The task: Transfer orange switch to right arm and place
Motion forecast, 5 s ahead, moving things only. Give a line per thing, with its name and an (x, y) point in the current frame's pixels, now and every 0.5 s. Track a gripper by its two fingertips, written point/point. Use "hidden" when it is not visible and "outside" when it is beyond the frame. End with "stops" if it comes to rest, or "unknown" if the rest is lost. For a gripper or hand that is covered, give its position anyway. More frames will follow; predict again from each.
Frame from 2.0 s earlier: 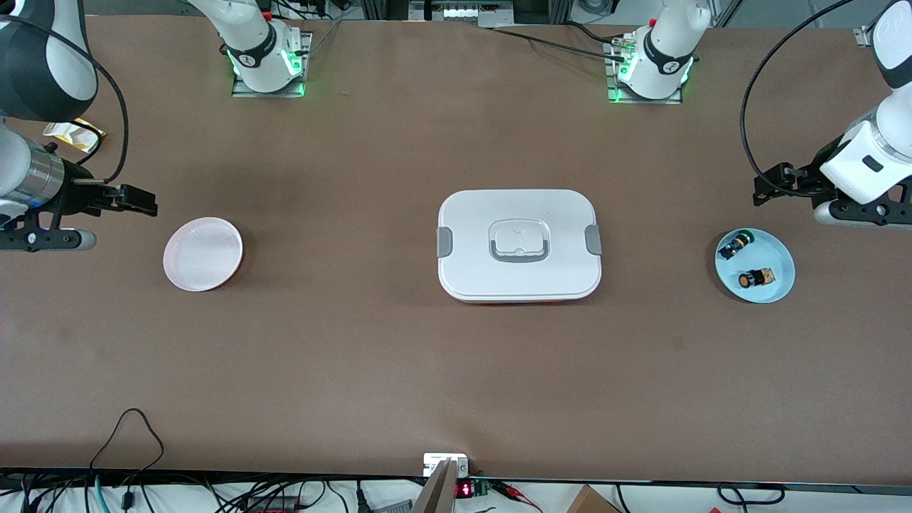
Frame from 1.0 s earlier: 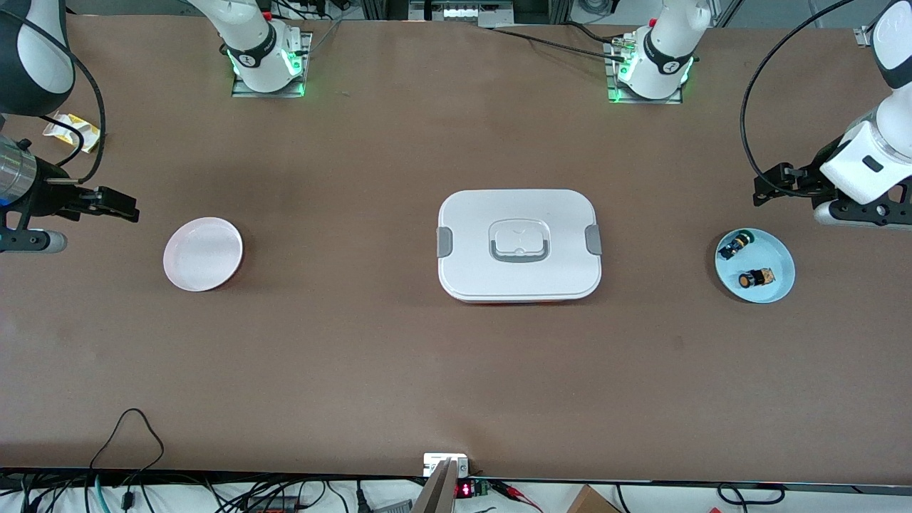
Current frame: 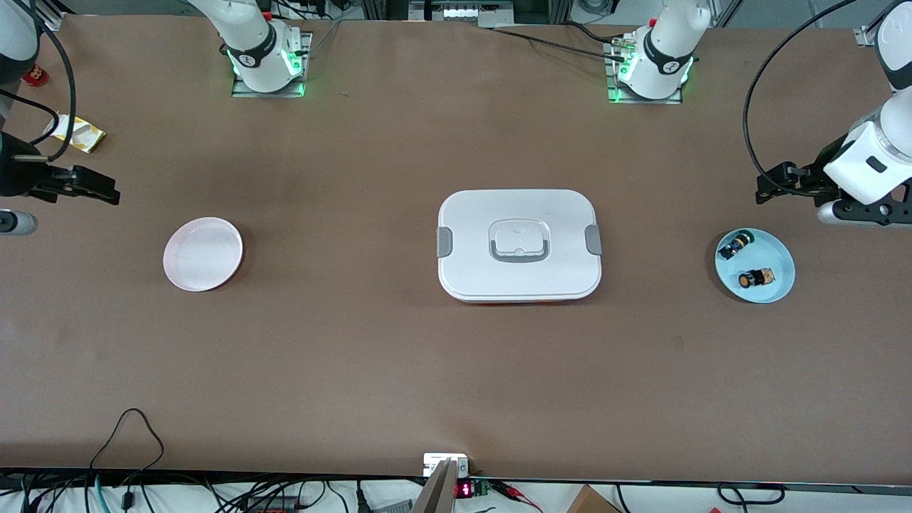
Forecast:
orange and black switch: (757, 278) (757, 278) (757, 278) (757, 278) (757, 278) (757, 278) (757, 278) (757, 278) (747, 274) (719, 262) (692, 250)
robot's left gripper: (758, 199)/(812, 202) (752, 201)/(805, 205) (750, 205)/(800, 207) (764, 236)/(809, 234) (758, 267)/(798, 266) (740, 277)/(777, 275) (739, 277)/(775, 275) (741, 277)/(767, 276) (742, 281)/(769, 279) (745, 268)/(773, 269) (708, 249)/(734, 255)

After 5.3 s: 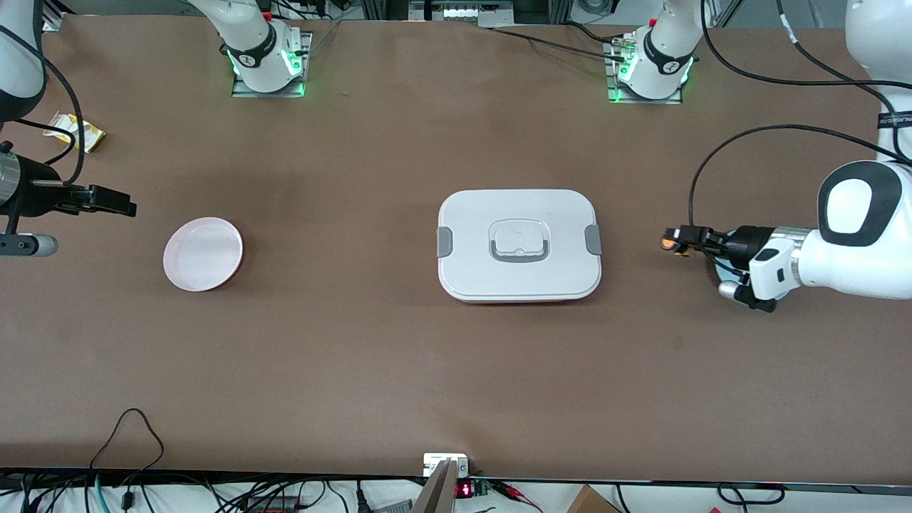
orange and black switch: (675, 242) (614, 221) (555, 200) (480, 190) (419, 194) (408, 195) stops
robot's left gripper: (667, 234)/(687, 243) (614, 215)/(621, 230) (553, 171)/(550, 196) (477, 164)/(474, 202) (414, 169)/(416, 210) (404, 172)/(407, 213) stops
robot's right gripper: (79, 209)/(131, 211) (131, 211)/(170, 206) (182, 211)/(208, 203) (238, 204)/(239, 204) (275, 191)/(268, 211) (316, 183)/(312, 212) (348, 182)/(344, 215) (372, 186)/(367, 218) (391, 183)/(389, 215) (411, 178)/(411, 209) (411, 177)/(411, 208)

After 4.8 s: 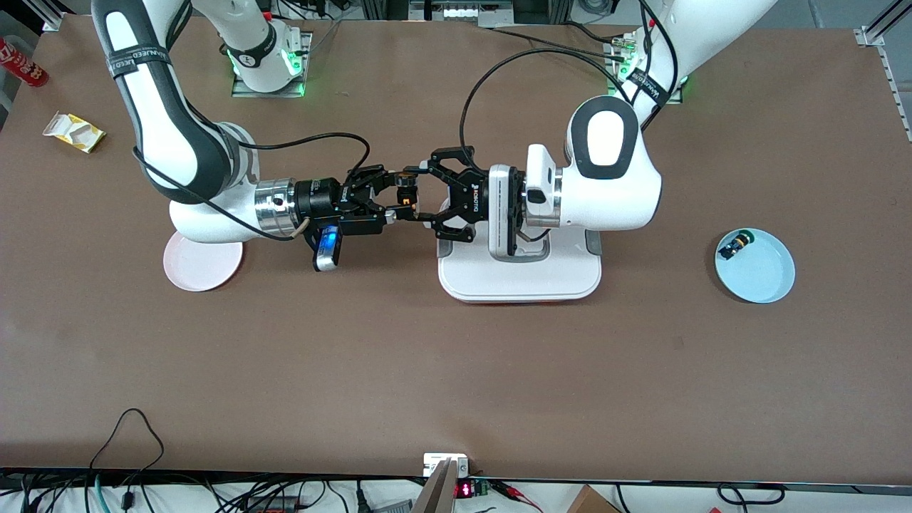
orange and black switch: (408, 195) (408, 195) (408, 195) (405, 196) (391, 198) (378, 199) (357, 201) (307, 199) (254, 206) (219, 220) (197, 233)
robot's left gripper: (404, 172)/(407, 214) (405, 174)/(408, 215) (405, 174)/(409, 215) (405, 172)/(408, 213) (405, 171)/(408, 214) (412, 165)/(414, 220) (463, 160)/(459, 215) (527, 150)/(525, 201) (589, 166)/(610, 208) (667, 189)/(716, 217) (727, 208)/(782, 218)
robot's right gripper: (411, 178)/(412, 209) (411, 177)/(411, 207) (412, 175)/(412, 204) (414, 185)/(413, 199) (414, 185)/(413, 199) (410, 188)/(410, 202) (360, 192)/(362, 205) (307, 193)/(317, 198) (244, 206)/(260, 202) (197, 224)/(212, 213) (177, 247)/(189, 231)

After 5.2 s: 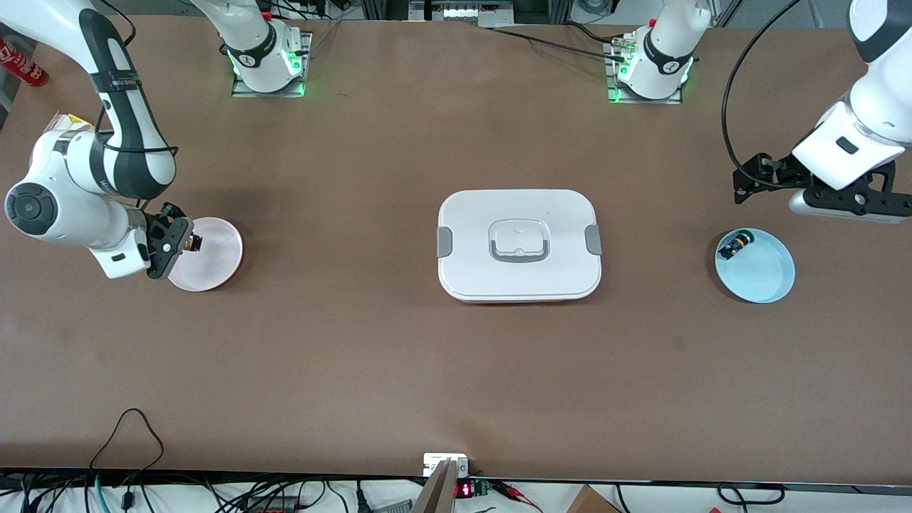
orange and black switch: (187, 239) (192, 243) (199, 249) stops
robot's right gripper: (177, 250)/(186, 234) (184, 255)/(191, 238) (193, 260)/(199, 244) (195, 264)/(201, 248) (195, 267)/(203, 244) (166, 279)/(183, 244) (148, 265)/(180, 236) (167, 231)/(207, 220) (125, 204)/(173, 201) (82, 209)/(137, 210) (36, 193)/(97, 197)

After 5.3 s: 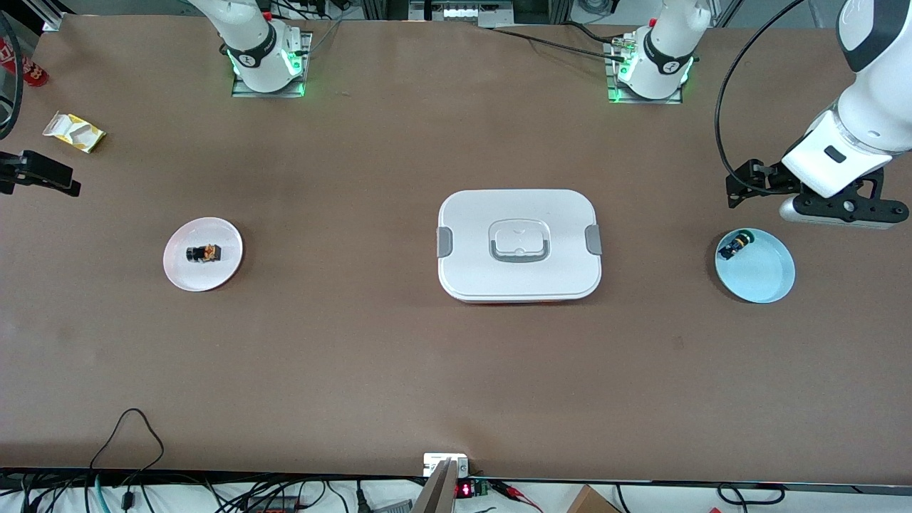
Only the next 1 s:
robot's right gripper: (15, 188)/(76, 191) (39, 172)/(95, 175) (32, 162)/(90, 164)

